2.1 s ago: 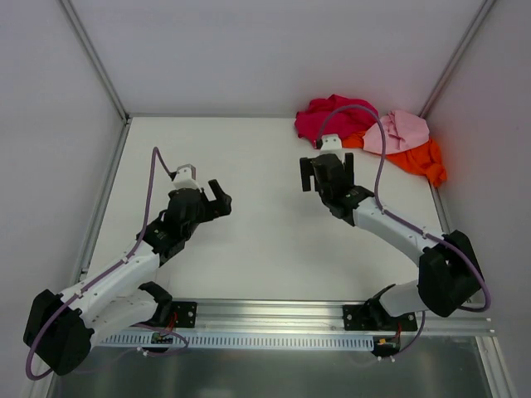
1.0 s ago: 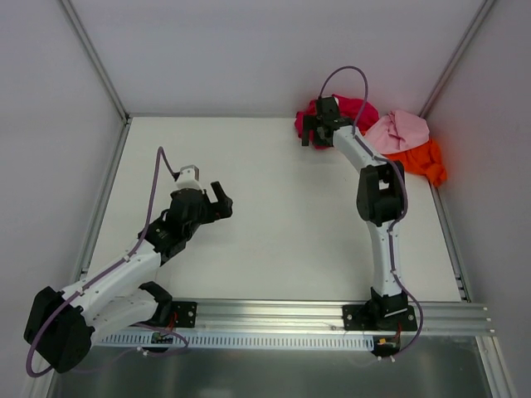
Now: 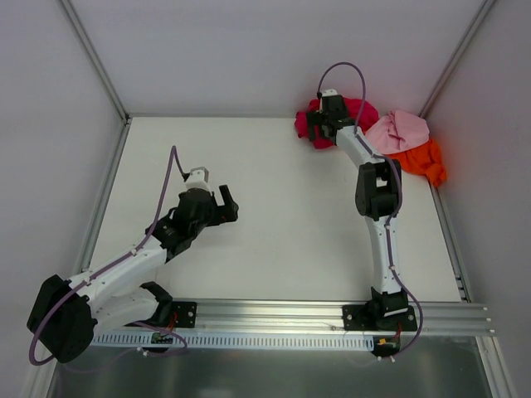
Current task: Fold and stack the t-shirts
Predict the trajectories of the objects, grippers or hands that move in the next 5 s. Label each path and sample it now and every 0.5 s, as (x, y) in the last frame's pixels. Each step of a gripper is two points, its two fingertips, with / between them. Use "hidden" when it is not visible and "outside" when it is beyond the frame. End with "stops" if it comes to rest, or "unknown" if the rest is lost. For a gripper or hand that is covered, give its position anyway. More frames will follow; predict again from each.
crimson t-shirt: (334, 120) (334, 120) (332, 123) (329, 128) (303, 154) (296, 163) (296, 163) (293, 165) (279, 171) (264, 179) (258, 183)
orange t-shirt: (402, 154) (402, 154) (401, 154) (400, 155) (396, 155) (396, 155) (396, 155) (395, 155) stops
robot's left gripper: (210, 209)/(237, 206) (212, 209)/(239, 206) (215, 210)/(241, 207) (216, 209)/(242, 206) (212, 209)/(239, 206) (212, 208)/(239, 205) (231, 201)/(257, 199) (259, 200)/(265, 199) (230, 199)/(231, 199) (209, 216)/(210, 216) (209, 214)/(209, 213)
robot's right gripper: (315, 135)/(339, 131) (312, 131)/(335, 125) (321, 144)/(321, 144) (305, 153)/(305, 153) (252, 201)/(252, 201) (261, 186)/(283, 171) (328, 134)/(351, 132) (322, 148)/(345, 146) (326, 143)/(348, 142) (310, 148)/(327, 149) (329, 155)/(350, 160)

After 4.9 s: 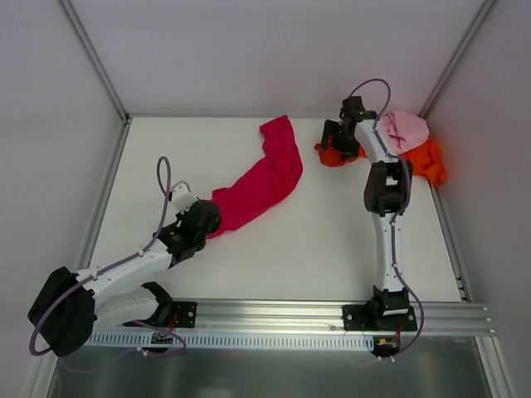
crimson t-shirt: (258, 183) (257, 184) (257, 185) (257, 185) (257, 186) (256, 187) (256, 187) (254, 189) (249, 193) (243, 196) (241, 197)
orange t-shirt: (391, 155) (395, 157) (396, 158) (394, 158) (397, 158) (405, 160) (409, 163) stops
robot's left gripper: (209, 213)/(209, 213) (210, 219)/(210, 219) (212, 219)/(213, 219) (215, 220)/(215, 220) (218, 222)/(219, 221) (217, 225)/(218, 225) (217, 226)/(218, 226) (221, 230)/(221, 229) (198, 225)/(199, 225) (188, 228)/(188, 228) (187, 230)/(187, 229)
robot's right gripper: (322, 154)/(342, 159) (358, 158)/(381, 159) (385, 157)/(405, 155) (343, 125)/(368, 128) (324, 151)/(345, 158) (370, 166)/(394, 174) (403, 170)/(427, 176) (331, 139)/(358, 138) (295, 164)/(319, 159) (280, 169)/(302, 162) (262, 168)/(282, 161)

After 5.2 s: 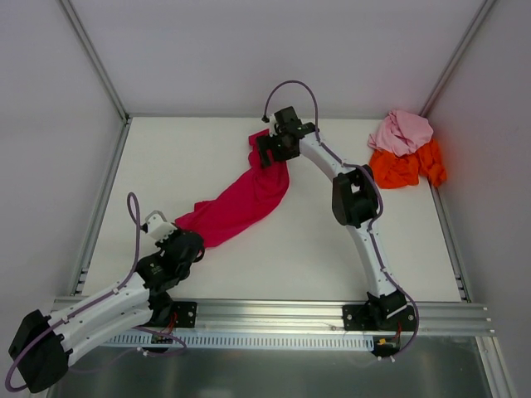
crimson t-shirt: (241, 197) (243, 195) (245, 192) (244, 183) (229, 195) (224, 204) (224, 204) (224, 204) (225, 204) (233, 207) (242, 210)
robot's left gripper: (188, 231)/(188, 231) (195, 235)/(195, 235) (196, 232)/(196, 232) (199, 180)/(200, 180) (189, 187)/(218, 178) (205, 197)/(220, 192) (193, 212)/(202, 206) (174, 215)/(188, 202) (184, 211)/(184, 211) (223, 201)/(224, 200) (213, 218)/(230, 214)
robot's right gripper: (263, 167)/(282, 160) (265, 160)/(285, 152) (264, 141)/(285, 132) (279, 139)/(301, 130) (281, 143)/(303, 134) (281, 143)/(303, 134) (284, 148)/(305, 139) stops

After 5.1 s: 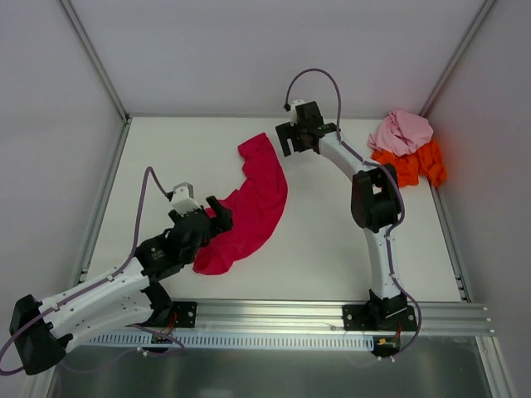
crimson t-shirt: (244, 211) (244, 211) (244, 211) (244, 211) (244, 211) (244, 211) (233, 205) (221, 207) (217, 219) (217, 223) (217, 223)
robot's left gripper: (205, 218)/(229, 211) (214, 218)/(231, 212) (219, 176)/(232, 169) (202, 198)/(221, 190) (204, 207)/(220, 201) (210, 215)/(223, 210) (216, 194)/(217, 194) (205, 199)/(206, 199) (204, 219)/(234, 215) (207, 215)/(232, 212) (203, 229)/(226, 226)
robot's right gripper: (285, 150)/(307, 143) (285, 151)/(306, 143) (295, 122)/(319, 119) (291, 130)/(316, 130) (298, 150)/(322, 150) (302, 144)/(327, 144) (298, 154)/(322, 153) (292, 157)/(316, 156) (288, 152)/(312, 150) (265, 145)/(286, 147) (267, 162)/(287, 164)

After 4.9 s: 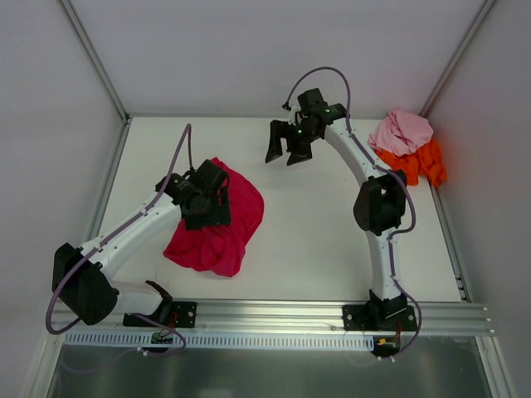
crimson t-shirt: (217, 223) (217, 223) (217, 223) (217, 223) (217, 223) (217, 222) (217, 218) (215, 219) (213, 220) (224, 214) (265, 195)
robot's left gripper: (203, 228)/(226, 225) (203, 226)/(222, 223) (210, 214)/(229, 212) (202, 216)/(221, 213) (205, 220)/(219, 218) (208, 214)/(209, 214) (181, 183)/(182, 183) (162, 196)/(163, 196) (150, 197)/(151, 196) (164, 203)/(164, 203) (181, 203)/(182, 202)
robot's right gripper: (267, 162)/(287, 164) (266, 171)/(286, 172) (264, 175)/(284, 175) (265, 178)/(285, 177) (265, 178)/(285, 177) (264, 173)/(284, 173) (243, 170)/(260, 174) (227, 195)/(243, 198) (228, 200)/(234, 201) (271, 174)/(271, 174) (329, 144)/(353, 141)

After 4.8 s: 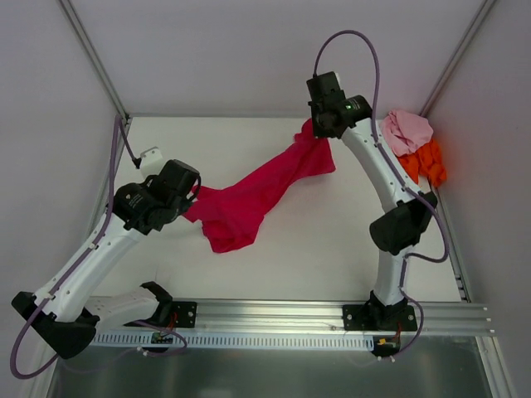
crimson t-shirt: (258, 189) (275, 205) (276, 206) (276, 208) (275, 209) (275, 209) (275, 209) (275, 209) (275, 209) (272, 209) (265, 208)
robot's left gripper: (177, 203)/(178, 203) (181, 204)/(182, 203) (189, 222)/(189, 221) (195, 224)/(226, 221) (199, 239)/(221, 236) (189, 245)/(204, 240) (187, 238)/(202, 233) (193, 244)/(207, 238) (204, 244)/(207, 243) (196, 220)/(197, 219) (174, 201)/(175, 200)
robot's right gripper: (325, 133)/(325, 133) (322, 141)/(350, 138) (301, 143)/(327, 138) (298, 139)/(324, 136) (299, 142)/(324, 139) (306, 151)/(330, 148) (308, 151)/(333, 147) (309, 150)/(334, 146) (311, 147)/(337, 144) (301, 147)/(326, 144) (278, 167)/(299, 169)

